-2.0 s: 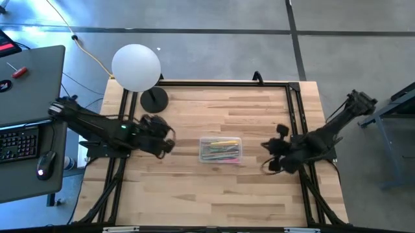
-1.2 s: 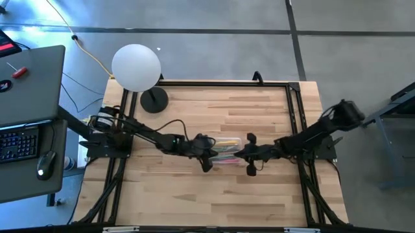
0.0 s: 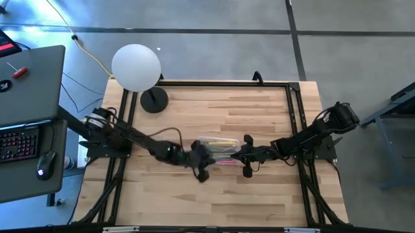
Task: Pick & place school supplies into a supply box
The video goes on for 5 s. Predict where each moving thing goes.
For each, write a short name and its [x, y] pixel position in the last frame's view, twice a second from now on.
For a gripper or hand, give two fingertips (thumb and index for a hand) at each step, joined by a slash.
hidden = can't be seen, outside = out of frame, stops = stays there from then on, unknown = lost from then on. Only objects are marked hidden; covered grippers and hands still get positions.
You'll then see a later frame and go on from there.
robot's left gripper: [216, 162]/[216, 162] [218, 170]/[218, 170] [216, 164]/[216, 164] [204, 146]/[204, 146] [203, 136]/[203, 136] [205, 146]/[205, 146] [203, 153]/[203, 153] [182, 130]/[182, 130] [152, 134]/[152, 135] [156, 143]/[156, 143] [158, 145]/[158, 146]
robot's right gripper: [232, 158]/[232, 158] [232, 158]/[232, 158] [232, 160]/[232, 160] [232, 163]/[232, 163] [235, 165]/[235, 165] [237, 162]/[237, 162] [246, 157]/[246, 157] [251, 149]/[251, 149] [269, 141]/[269, 141] [264, 148]/[264, 148] [261, 142]/[261, 142]

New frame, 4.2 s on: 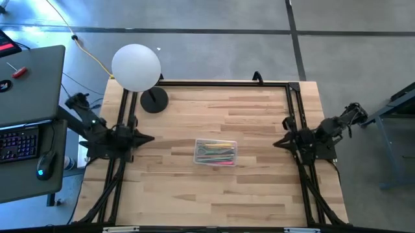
robot's right gripper: [272, 147]/[272, 147] [264, 148]/[264, 148] [260, 136]/[260, 136] stops

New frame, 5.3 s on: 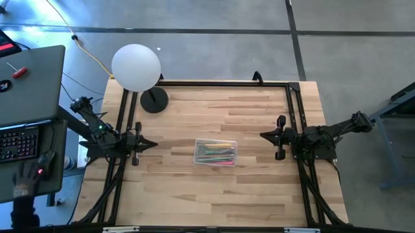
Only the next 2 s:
gloved human hand: [14, 174]/[22, 162] [30, 165]/[39, 155] [37, 161]/[46, 152] stops

